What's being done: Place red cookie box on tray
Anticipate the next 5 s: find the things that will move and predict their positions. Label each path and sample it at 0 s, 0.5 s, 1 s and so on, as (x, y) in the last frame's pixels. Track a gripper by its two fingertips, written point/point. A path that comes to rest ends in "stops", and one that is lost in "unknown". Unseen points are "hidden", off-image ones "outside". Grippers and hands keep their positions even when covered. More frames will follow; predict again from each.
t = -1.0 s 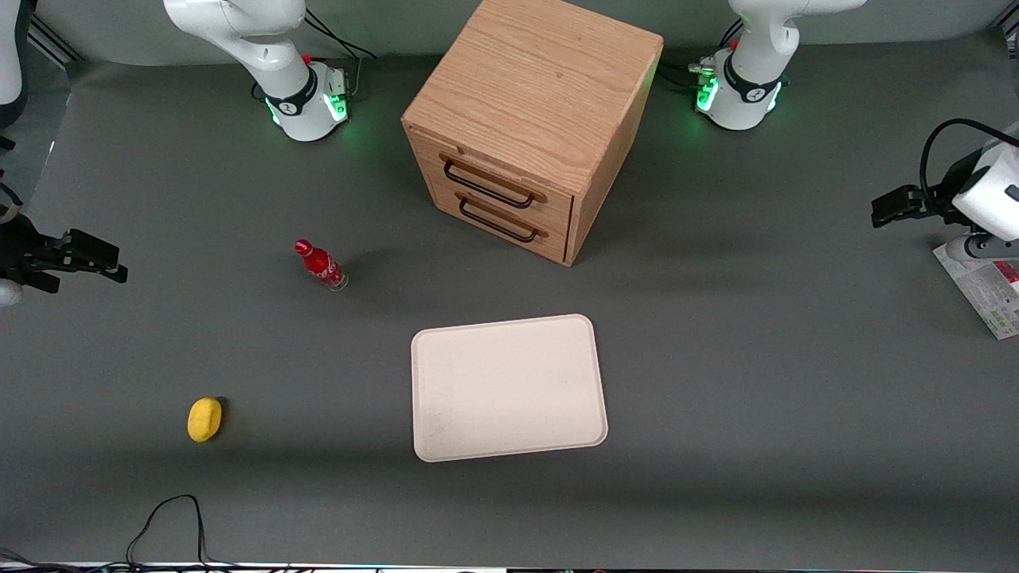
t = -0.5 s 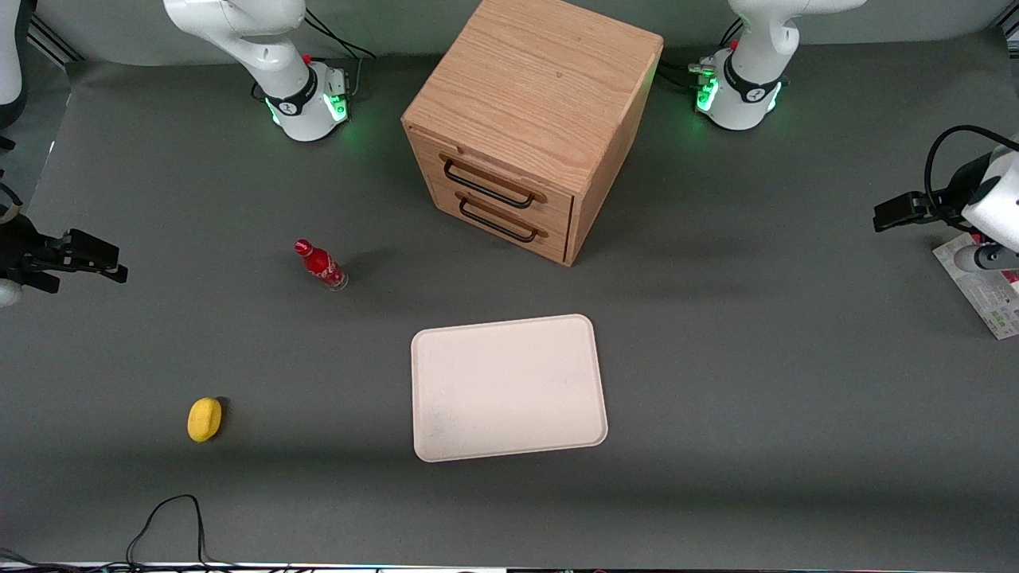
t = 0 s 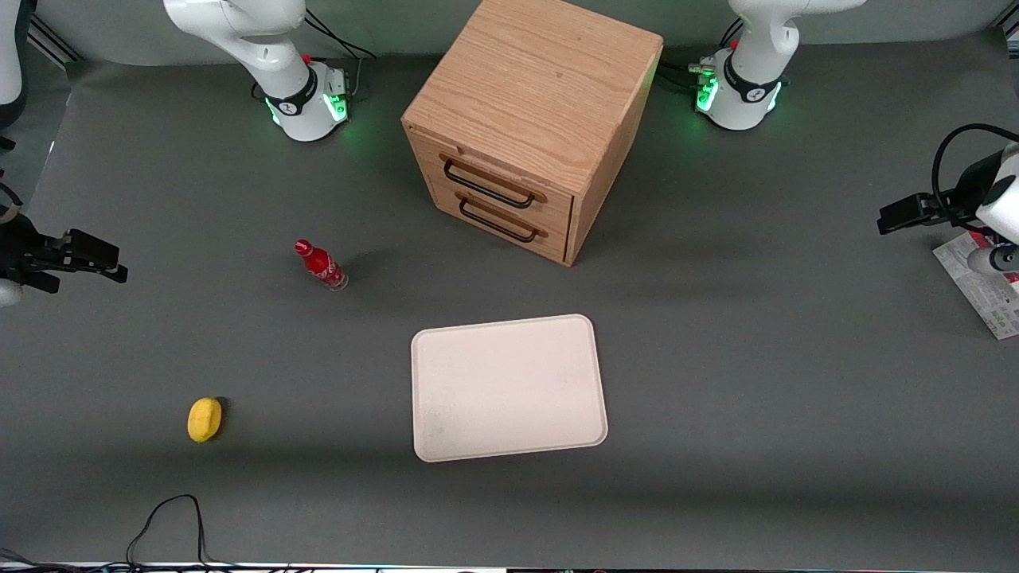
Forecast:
red cookie box: (987, 282) (987, 282) (987, 282) (987, 282) (987, 282) (987, 282) (987, 282) (988, 281) (1000, 276) (1012, 271) (1017, 233)
right gripper: (879, 228)/(882, 212) (898, 229)/(903, 212) outside outside outside outside (990, 279)/(1000, 288) (989, 283)/(997, 286) outside outside outside

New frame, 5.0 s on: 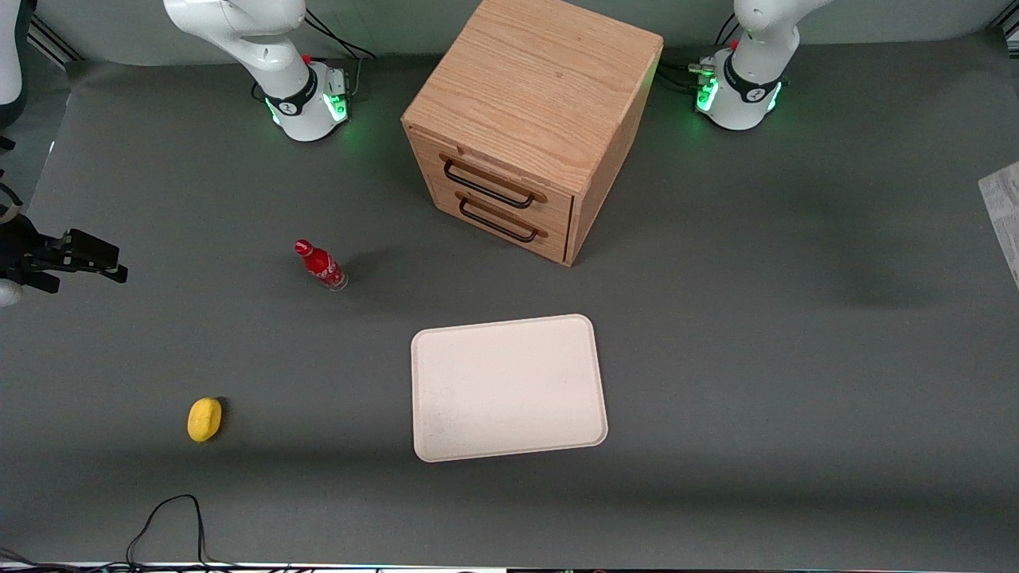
red cookie box: (1017, 232) (972, 220) (791, 265) (714, 297) (636, 328) (574, 353) stops
right gripper: outside (984, 217)/(992, 220) (786, 254)/(799, 252) (703, 291)/(719, 289) (620, 329)/(638, 326) (553, 358)/(574, 355) (551, 357)/(573, 355) (550, 359)/(573, 356) (549, 360)/(582, 356) (598, 338)/(622, 331) (710, 284)/(720, 272)

